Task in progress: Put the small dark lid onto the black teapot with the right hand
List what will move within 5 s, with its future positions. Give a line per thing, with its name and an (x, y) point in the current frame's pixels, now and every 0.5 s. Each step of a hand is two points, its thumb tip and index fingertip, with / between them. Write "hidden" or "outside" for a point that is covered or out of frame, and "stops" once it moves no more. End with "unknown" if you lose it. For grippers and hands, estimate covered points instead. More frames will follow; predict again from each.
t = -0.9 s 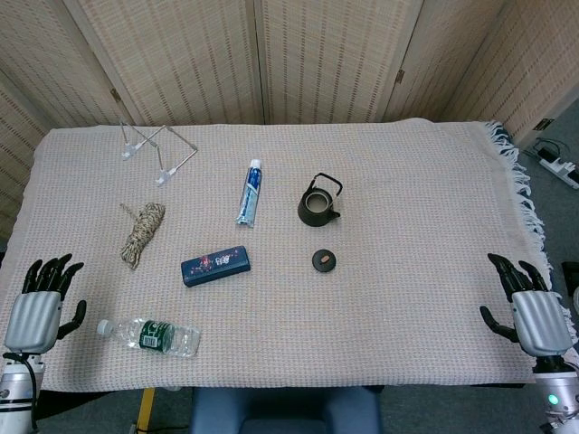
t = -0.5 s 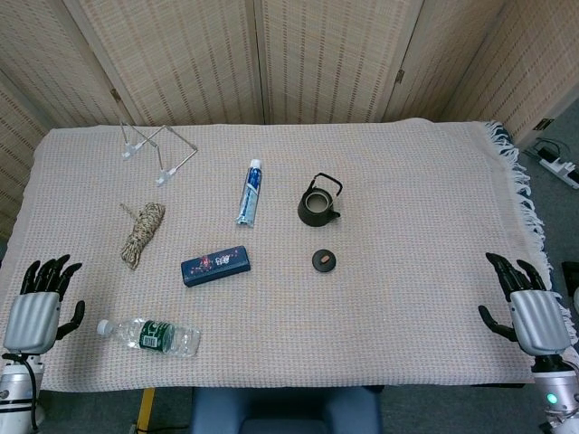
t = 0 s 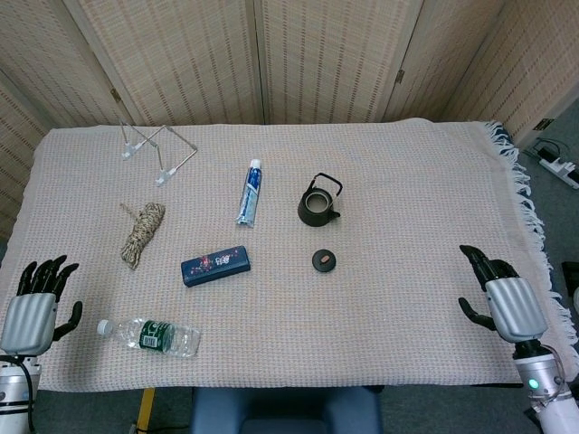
small dark round lid: (324, 261) (324, 261) (324, 261) (324, 261) (324, 261) (324, 261) (324, 261) (325, 236) (321, 212) (317, 202) (317, 202)
left robot hand: (79, 303)/(78, 265) (71, 307)/(69, 269) (65, 310)/(61, 272) stops
right robot hand: (460, 299)/(460, 247) (386, 285)/(365, 238) (340, 280)/(315, 239) (337, 280)/(314, 244) (333, 279)/(313, 248) (331, 276)/(313, 249) (329, 274)/(314, 249) (329, 248)/(315, 222) (326, 224)/(311, 197) (323, 214)/(306, 187) (324, 216)/(306, 181)

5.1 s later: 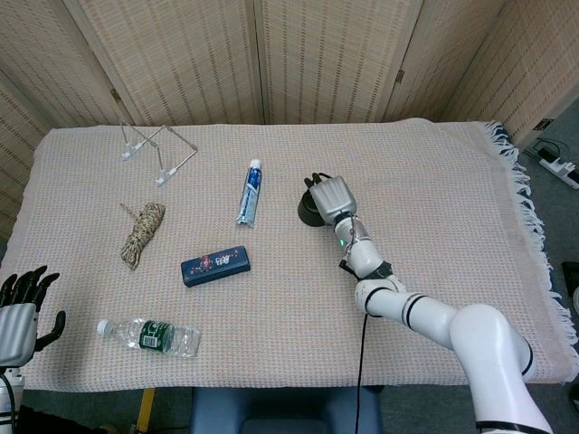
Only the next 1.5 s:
right robot hand: (324, 216)/(306, 180) (331, 232)/(310, 196) (326, 239)/(304, 203) (367, 239)/(352, 198)

